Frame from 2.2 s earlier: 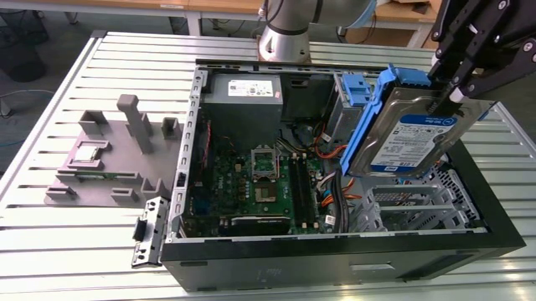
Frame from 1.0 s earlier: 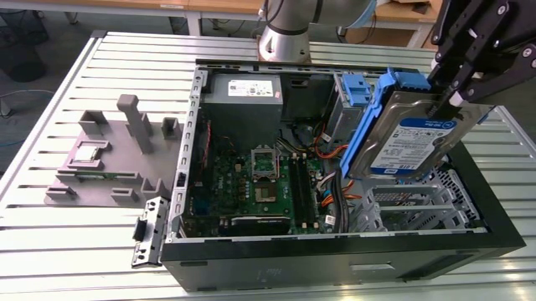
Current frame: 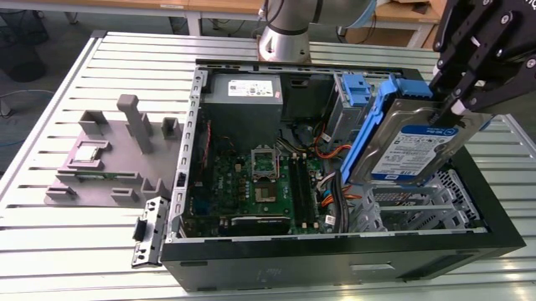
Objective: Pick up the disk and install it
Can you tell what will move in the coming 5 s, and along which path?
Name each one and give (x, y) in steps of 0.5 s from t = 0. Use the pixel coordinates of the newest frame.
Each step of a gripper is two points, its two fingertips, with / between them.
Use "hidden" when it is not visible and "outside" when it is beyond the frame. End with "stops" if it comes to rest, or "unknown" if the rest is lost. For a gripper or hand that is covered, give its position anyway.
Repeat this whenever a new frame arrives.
hard disk in blue caddy: (413, 136) (413, 138) (415, 141) (416, 143) (417, 146) (417, 148) (417, 148) (417, 148) (417, 148) (420, 148) (424, 148)
gripper: (427, 103)/(435, 122) (428, 105)/(437, 124) (429, 107)/(438, 126) (431, 110)/(440, 130) (431, 113)/(440, 132) (432, 115)/(441, 135) (432, 115)/(441, 135) (433, 115)/(442, 135) (433, 115)/(442, 135) (435, 115)/(444, 135) (441, 115)/(451, 135)

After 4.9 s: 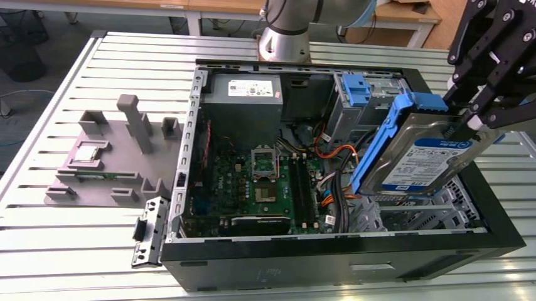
hard disk in blue caddy: (424, 148) (426, 148) (428, 148) (430, 148) (432, 148) (437, 148) (443, 148) (449, 147) stops
gripper: (441, 115)/(450, 135) (442, 115)/(451, 135) (445, 116)/(455, 135) (447, 116)/(457, 135) (448, 116)/(458, 135) (453, 116)/(463, 135) (460, 116)/(470, 135) (468, 116)/(478, 135) (472, 116)/(483, 135) stops

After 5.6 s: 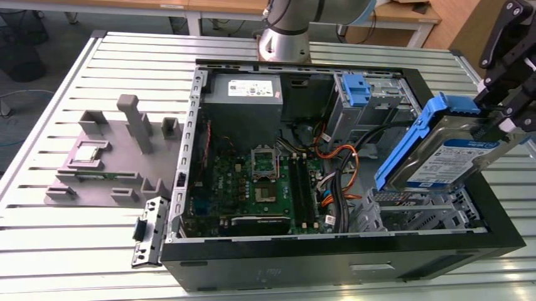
hard disk in blue caddy: (451, 147) (451, 149) (451, 151) (452, 153) (452, 155) (452, 156) (452, 157) (452, 158) (450, 159) stops
gripper: (469, 117)/(479, 136) (470, 119)/(481, 138) (470, 122)/(480, 142) (470, 124)/(480, 143) (471, 126)/(481, 146) (470, 127)/(480, 146) (469, 127)/(480, 147) (468, 128)/(479, 148) (467, 130)/(478, 149) stops

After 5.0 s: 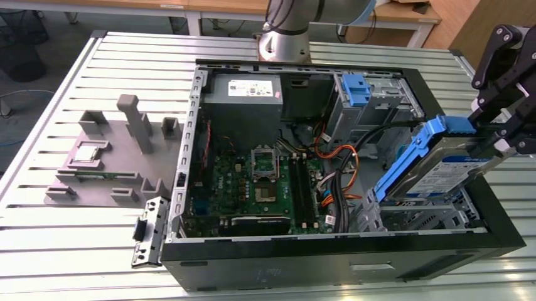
hard disk in blue caddy: (448, 161) (448, 162) (446, 165) (444, 166) (443, 167) (439, 171) (436, 174) (432, 177) (429, 181) (426, 184) (423, 186)
gripper: (464, 132)/(475, 152) (464, 133)/(475, 152) (463, 135)/(473, 154) (459, 138)/(470, 157) (459, 138)/(469, 157) (455, 143)/(465, 162) (450, 148)/(459, 166) (445, 152)/(454, 171) (441, 157)/(450, 175) (441, 157)/(449, 176) (438, 160)/(446, 178)

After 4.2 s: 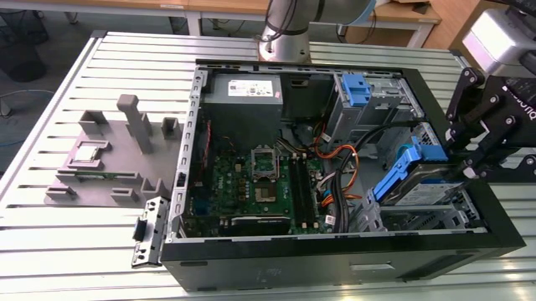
hard disk in blue caddy: (427, 182) (425, 185) (422, 187) (420, 190) (417, 193) (410, 201) (404, 208) (397, 216) stops
gripper: (441, 157)/(449, 176) (440, 158)/(449, 176) (436, 162)/(445, 180) (432, 166)/(440, 184) (430, 168)/(438, 186) (430, 168)/(438, 186) (429, 166)/(439, 189) (426, 168)/(435, 191) stops

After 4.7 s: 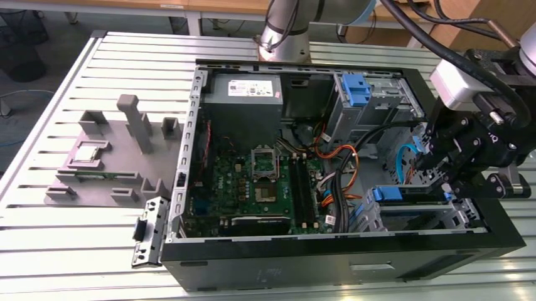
gripper: (422, 167)/(431, 190) (422, 167)/(431, 190) (422, 167)/(431, 189) (423, 165)/(433, 188) (422, 166)/(432, 189) (422, 164)/(430, 186) (421, 162)/(430, 184) (422, 161)/(430, 184) (421, 160)/(429, 182) (419, 157)/(428, 179) (417, 152)/(425, 174)

